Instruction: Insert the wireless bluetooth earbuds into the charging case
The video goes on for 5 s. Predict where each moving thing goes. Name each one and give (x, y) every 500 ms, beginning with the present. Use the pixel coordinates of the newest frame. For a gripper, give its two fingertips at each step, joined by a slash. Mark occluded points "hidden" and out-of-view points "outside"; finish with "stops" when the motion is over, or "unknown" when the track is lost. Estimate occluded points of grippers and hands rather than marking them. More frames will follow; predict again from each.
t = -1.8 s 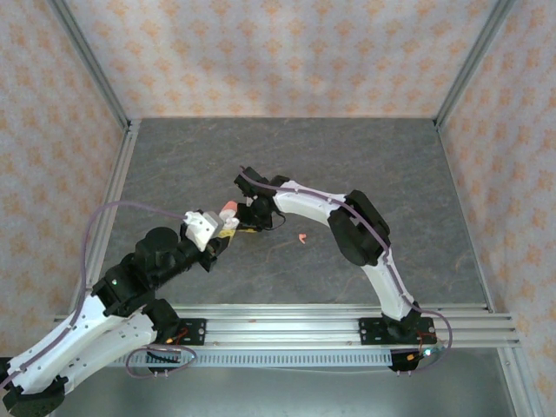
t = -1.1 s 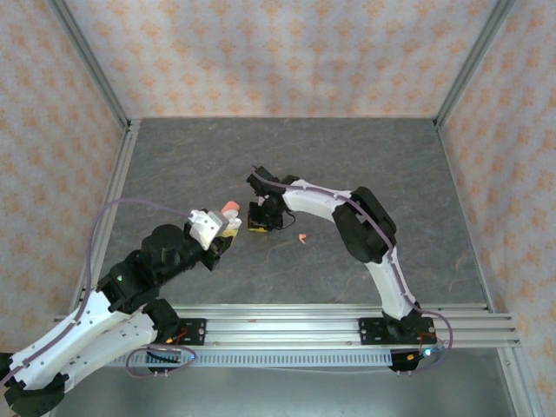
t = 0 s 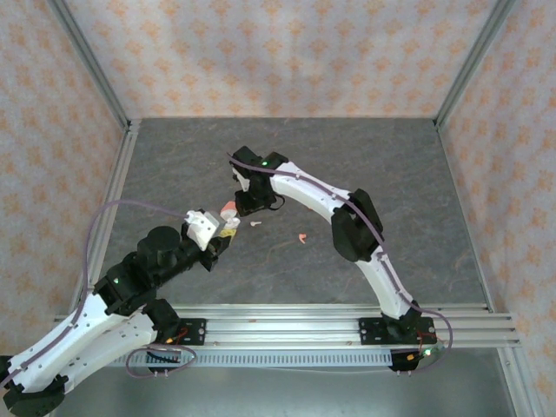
white charging case: (230, 219) (230, 219) (231, 219) (230, 219) (228, 219) (228, 219) (229, 218) (236, 212) (246, 202) (256, 192) (264, 184)
white earbud: (255, 223) (255, 223) (255, 223) (255, 224) (255, 225) (255, 225) (258, 224) hidden hidden hidden (268, 176)
robot's left gripper: (229, 226)/(232, 229) (229, 226)/(232, 229) (229, 226)/(233, 229) (228, 226)/(231, 229) (228, 226)/(231, 229) (228, 226)/(231, 229) (228, 226)/(231, 229) (237, 220)/(240, 223) (248, 203)/(251, 206) (262, 193)/(265, 196) (265, 191)/(268, 194)
robot's right gripper: (244, 213)/(254, 209) (248, 222)/(257, 216) (249, 227)/(257, 221) (250, 227)/(257, 222) (251, 227)/(257, 222) (250, 226)/(257, 221) (253, 224)/(257, 221) (262, 194)/(267, 192) (280, 169)/(284, 169) (272, 158)/(275, 158) (269, 163)/(272, 162)

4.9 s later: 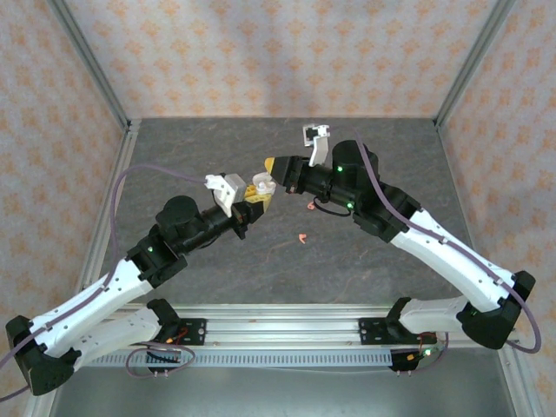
white earbud: (268, 175) (268, 179) (268, 182) (266, 184) (266, 184) (267, 186) stops
robot's right gripper: (268, 162)/(272, 162) (272, 166)/(275, 166) (271, 172)/(274, 172) (268, 174)/(271, 175) (267, 175)/(271, 176) (269, 177)/(273, 177) (271, 177)/(274, 178) (273, 177)/(275, 178) (274, 177)/(276, 178) (271, 179)/(273, 180) (271, 182)/(274, 182)

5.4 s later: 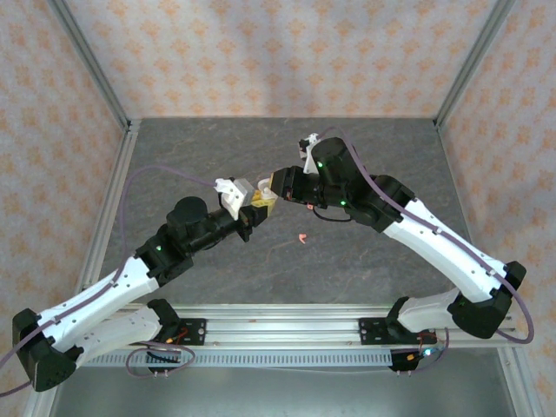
white charging case: (268, 189) (269, 189) (269, 189) (274, 191) (280, 193) (283, 194) (283, 194) (283, 196) (285, 198) (288, 197) (281, 186)
white earbud: (272, 190) hidden (275, 191) (279, 192) (285, 193) (287, 194) hidden hidden hidden hidden hidden
robot's left gripper: (268, 195)/(271, 198) (269, 196)/(272, 199) (269, 195)/(272, 198) (273, 198)/(275, 201) (280, 200)/(283, 203) (282, 200)/(285, 204) (282, 201)/(285, 204) (281, 200)/(283, 203) (282, 202)/(285, 205) (286, 201)/(288, 203) (280, 191)/(283, 193)
robot's right gripper: (271, 183)/(276, 184) (270, 184)/(277, 186) (279, 180)/(290, 182) (295, 166)/(306, 170) (282, 171)/(290, 176) (280, 179)/(285, 182) (283, 180)/(287, 183) (284, 183)/(288, 185) (287, 187)/(290, 189) (292, 186)/(295, 187) (338, 170)/(343, 172)

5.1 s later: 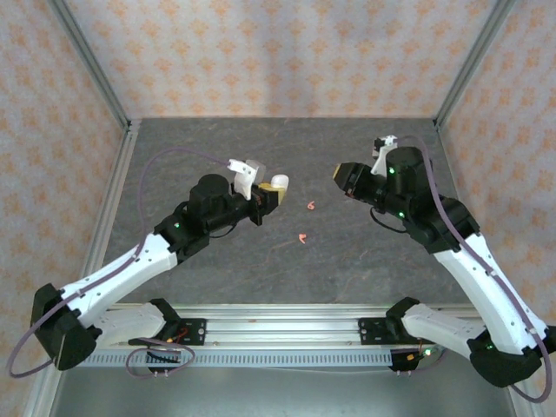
white charging case: (280, 183) (275, 180) hidden (265, 190) (265, 190) (265, 190) (265, 190) (265, 190) (265, 190) hidden hidden
pink charging case: hidden (230, 210) (230, 210) (230, 210) (230, 210) (230, 210) (230, 210) (234, 212) (253, 214) (267, 214) (281, 214)
robot's left gripper: (278, 188)/(281, 190) (273, 180)/(276, 180) (272, 193)/(275, 193) (254, 189)/(266, 190) (229, 185)/(242, 192) (224, 201)/(240, 208) (223, 211)/(238, 218) (226, 214)/(235, 218) (249, 216)/(256, 223) (273, 215)/(278, 224) (278, 213)/(283, 223)
robot's right gripper: (337, 171)/(342, 173) (329, 179)/(335, 182) (314, 187)/(321, 191) (307, 188)/(314, 192) (307, 193)/(313, 198) (308, 196)/(315, 200) (308, 195)/(314, 200) (310, 195)/(317, 200) (308, 195)/(315, 202) (291, 202)/(299, 210) (281, 209)/(285, 212)

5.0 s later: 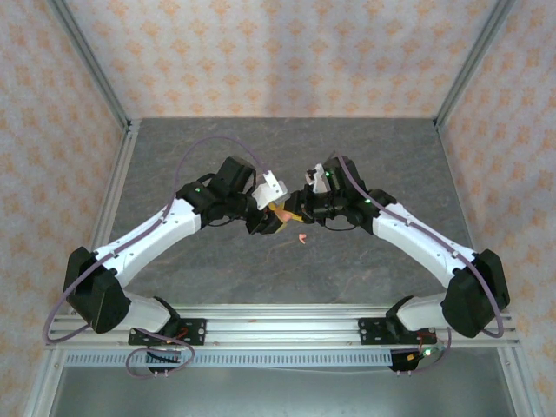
pink charging case: (281, 214) (284, 212) (291, 193) (287, 166) (283, 158) (281, 155) (279, 163) (275, 191) (276, 200) (276, 198) (276, 195)
robot's left gripper: (278, 213)/(283, 223) (271, 201)/(282, 218) (242, 166)/(262, 174) (254, 161)/(263, 157) (271, 161)/(276, 157) (279, 153)/(281, 151) (276, 159)/(277, 159) (274, 186)/(276, 189) (276, 196)/(277, 200) (277, 195)/(277, 198) (277, 190)/(278, 200)
robot's right gripper: (281, 209)/(285, 211) (284, 205)/(287, 207) (295, 186)/(297, 188) (292, 159)/(293, 161) (288, 149)/(288, 151) (286, 150)/(286, 152) (288, 158)/(290, 161) (293, 191)/(301, 185) (284, 209)/(291, 198) (280, 209)/(282, 206) (279, 206)/(281, 203)

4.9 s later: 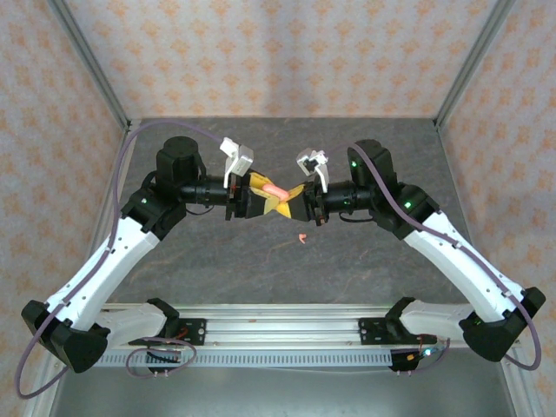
robot's right gripper: (279, 206)/(281, 203) (280, 207)/(281, 204) (280, 206)/(283, 200) (289, 196)/(296, 190) (304, 182)/(313, 180) (298, 189)/(308, 184) (286, 192)/(295, 183) (285, 195)/(293, 185) (284, 195)/(291, 184) (280, 202)/(286, 190) (286, 194)/(294, 186)

